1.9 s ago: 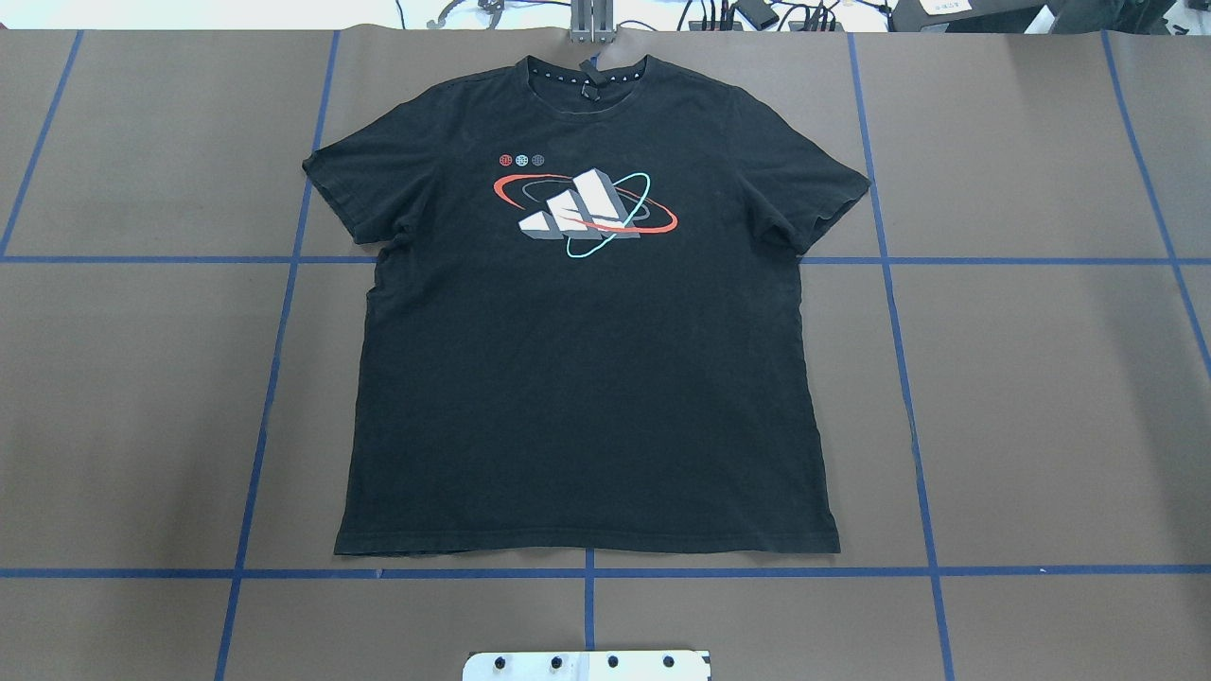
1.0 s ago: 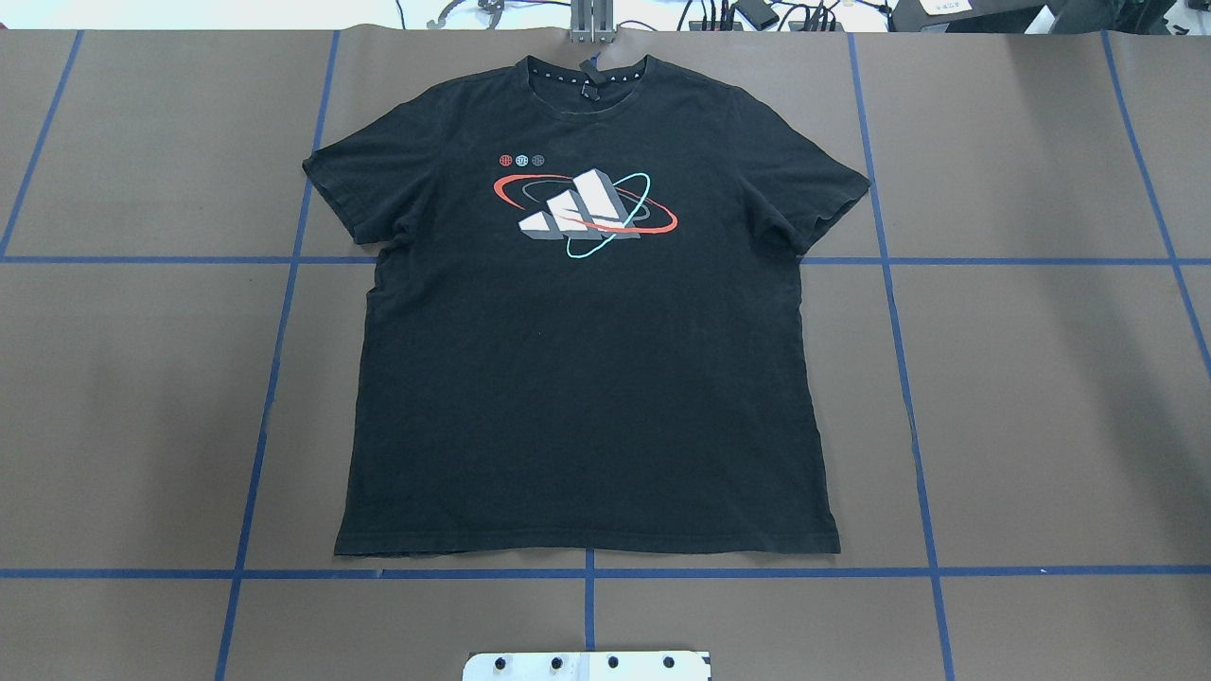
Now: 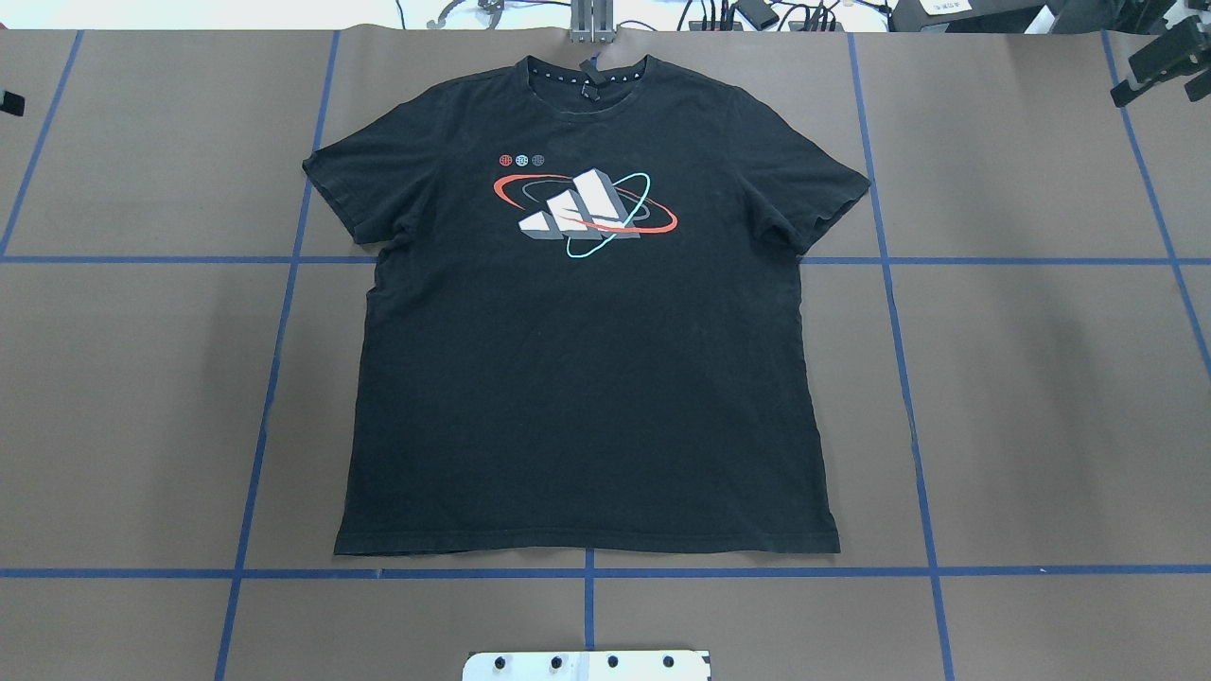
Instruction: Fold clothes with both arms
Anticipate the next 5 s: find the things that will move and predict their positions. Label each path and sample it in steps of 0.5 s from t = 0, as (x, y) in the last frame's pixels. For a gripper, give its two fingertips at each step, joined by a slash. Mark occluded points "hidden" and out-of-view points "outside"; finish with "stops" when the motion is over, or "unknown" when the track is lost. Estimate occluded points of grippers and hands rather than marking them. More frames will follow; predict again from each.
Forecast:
robot's left gripper: outside/(14, 116) (57, 109)/(116, 110) (165, 127)/(219, 115) (219, 126)/(271, 111) (231, 126)/(284, 111) stops
robot's right gripper: (1123, 106)/(1191, 100) (1025, 106)/(1093, 105) (931, 106)/(993, 109) (847, 129)/(904, 133) (839, 167)/(888, 162) (840, 180)/(882, 172) (838, 181)/(872, 174) (834, 186)/(869, 179) (837, 189)/(865, 183) (852, 180)/(853, 180) (826, 146)/(827, 146)

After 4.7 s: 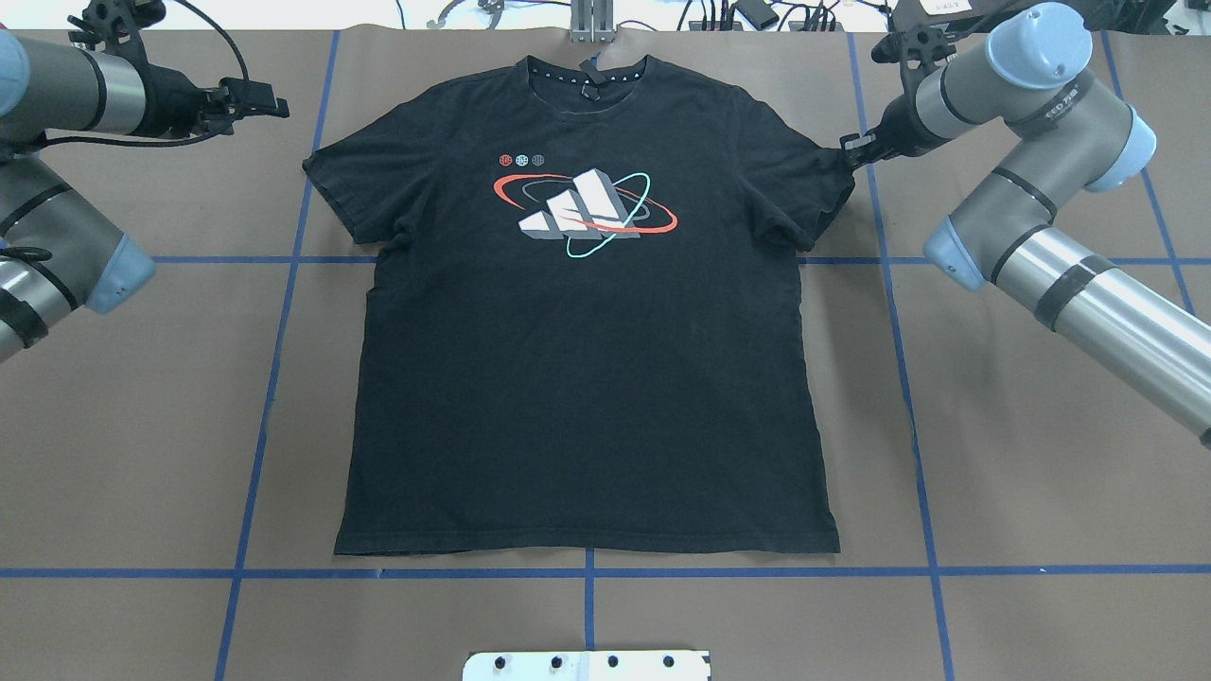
robot's left gripper: (234, 126)/(286, 110) (234, 126)/(286, 111) (234, 127)/(286, 111) (235, 125)/(287, 110) (235, 125)/(287, 110) (235, 125)/(287, 110) (237, 124)/(289, 109) (274, 149)/(326, 136) (293, 149)/(347, 139) (280, 144)/(332, 139) (290, 158)/(337, 154)
robot's right gripper: (847, 170)/(848, 170) (799, 126)/(800, 126) (715, 116)/(716, 115) (685, 117)/(686, 117) (675, 113)/(676, 113) (652, 122)/(653, 122) (633, 115)/(677, 113) (647, 50)/(710, 62) (652, 28)/(716, 45) stops

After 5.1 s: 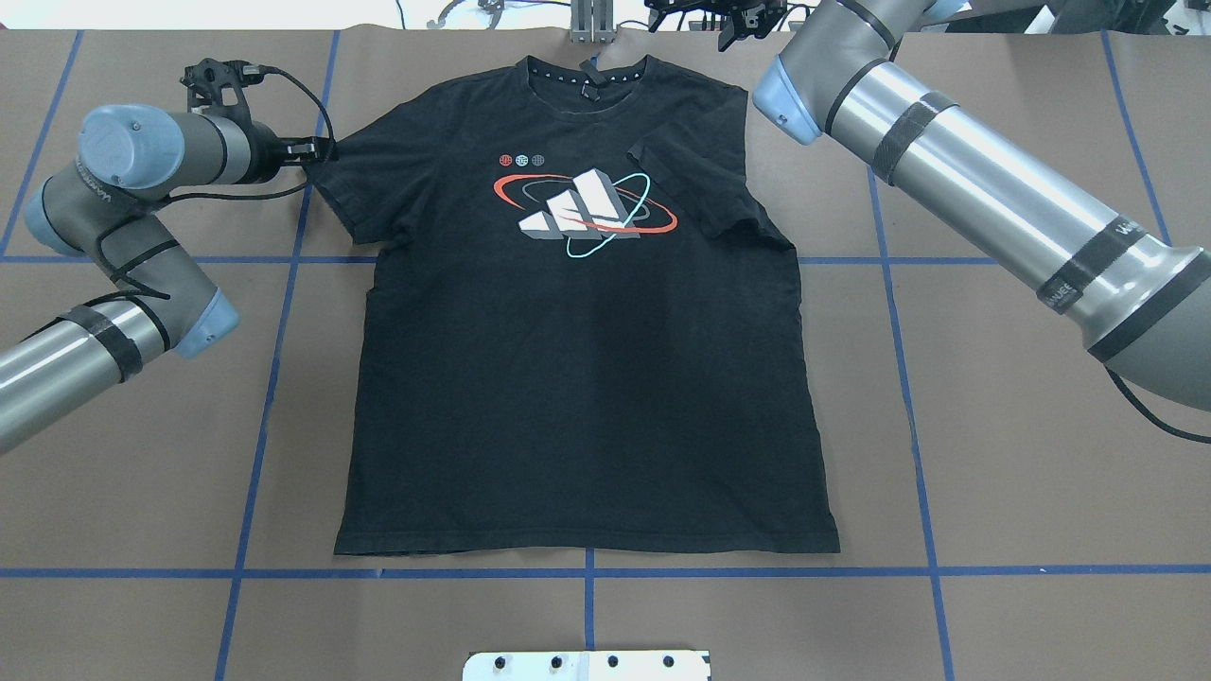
robot's left gripper: (291, 158)/(337, 154) (289, 160)/(331, 156) (296, 159)/(332, 156) (304, 162)/(335, 160) (303, 162)/(334, 160) (305, 162)/(332, 161) (312, 162)/(326, 161) (327, 149)/(328, 149) (380, 137)/(380, 137) (504, 146)/(505, 146) (536, 154)/(537, 153)

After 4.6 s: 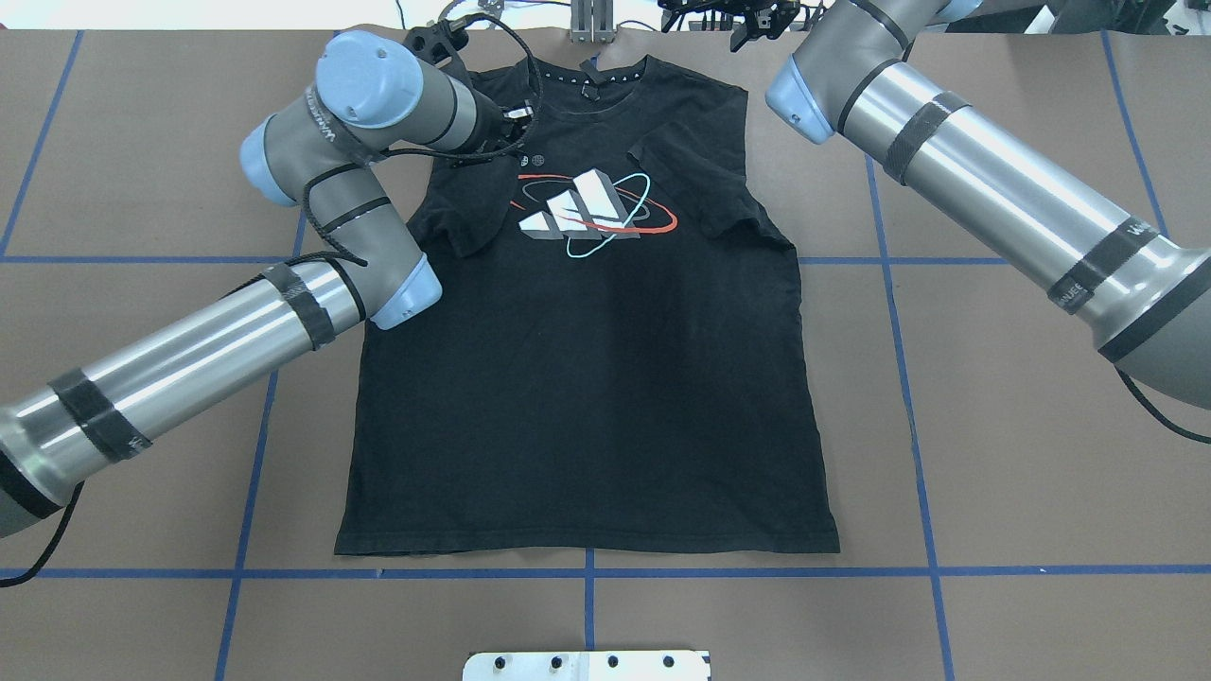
robot's left gripper: (516, 148)/(517, 148) (536, 154)/(538, 154) (530, 153)/(568, 134) (504, 196)/(563, 168) (373, 281)/(430, 254) (267, 362)/(322, 340) (264, 442)/(317, 424) (305, 507)/(359, 490) (318, 527)/(373, 513) (331, 533)/(384, 520) (339, 536)/(385, 525)
robot's right gripper: (664, 29)/(727, 46) (671, 29)/(734, 46) (671, 30)/(734, 48) (711, 77)/(771, 101) (776, 149)/(832, 184) (812, 250)/(868, 282) (817, 337)/(875, 362) (832, 374)/(890, 397) stops

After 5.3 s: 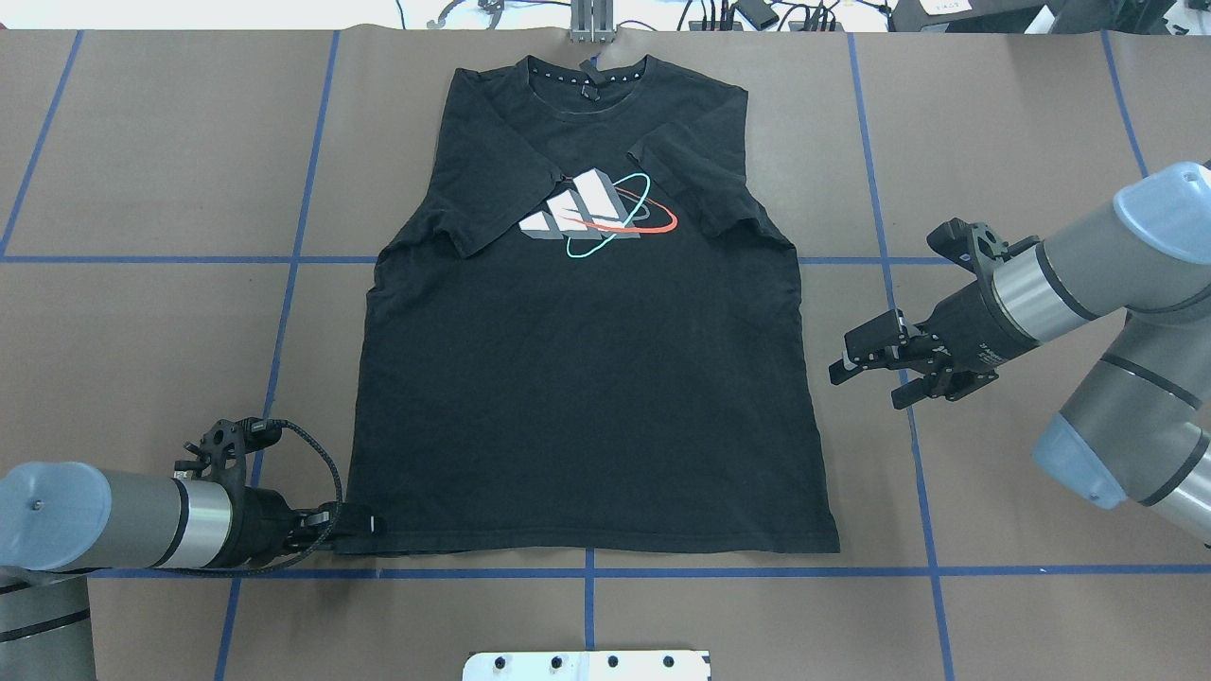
robot's left gripper: (340, 539)/(385, 528) (344, 541)/(385, 532) (370, 539)/(373, 538) (373, 538)/(375, 538) stops
robot's right gripper: (832, 378)/(890, 401) (832, 378)/(889, 401) (833, 379)/(890, 402) (814, 400)/(873, 419) (781, 459)/(842, 471) (788, 496)/(850, 506) (784, 533)/(844, 543) (792, 537)/(848, 547) (796, 538)/(848, 547) (802, 533)/(843, 540) (813, 536)/(831, 539)

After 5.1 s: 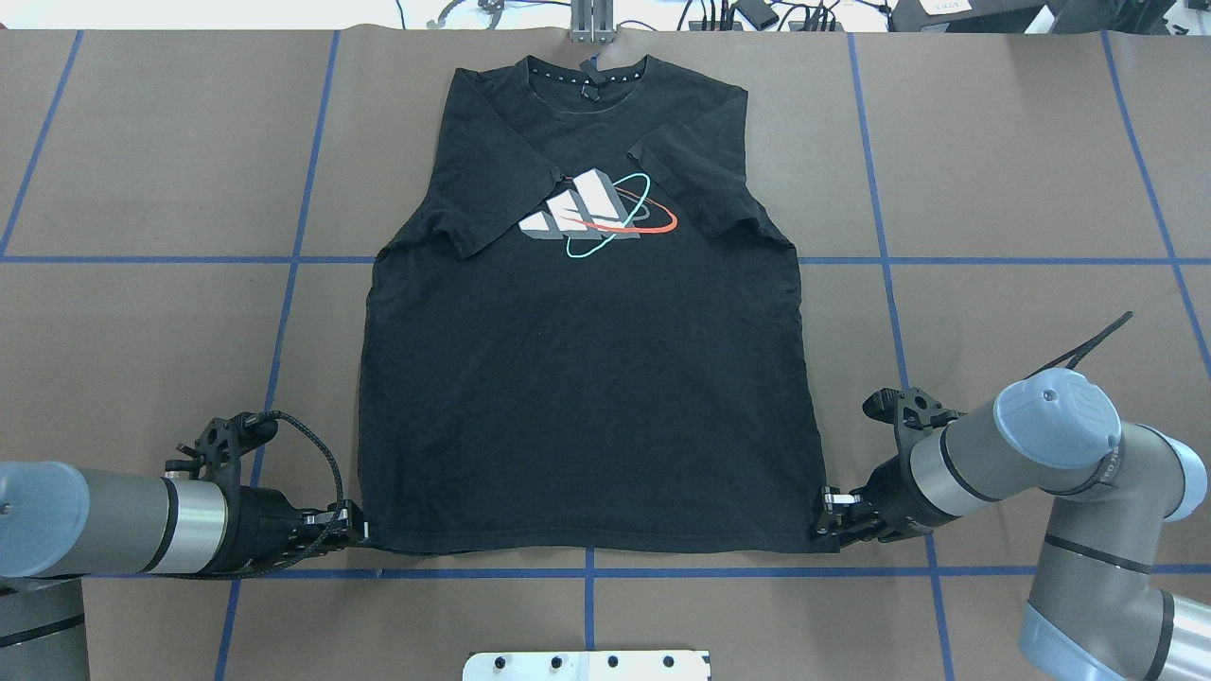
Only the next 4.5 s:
black printed t-shirt: (592, 318) (592, 318) (592, 318) (592, 320) (595, 339) (602, 384) (601, 414) (593, 420) (598, 374) (598, 333)
robot's left gripper: (381, 536)/(383, 535) (380, 536)/(382, 535) (381, 536)/(383, 535) (382, 537)/(384, 536) (376, 550)/(379, 549) (359, 586)/(361, 585) (344, 636)/(347, 635) (345, 611)/(347, 610) (379, 475)/(381, 474) (350, 331)/(352, 329)
robot's right gripper: (811, 535)/(834, 540) (811, 536)/(838, 541) (822, 540)/(829, 542) (823, 537)/(824, 537) (834, 539)/(835, 540) (886, 579)/(887, 579) (896, 638)/(898, 639) (856, 576)/(857, 576) (817, 406)/(819, 407) (833, 304)/(834, 305)

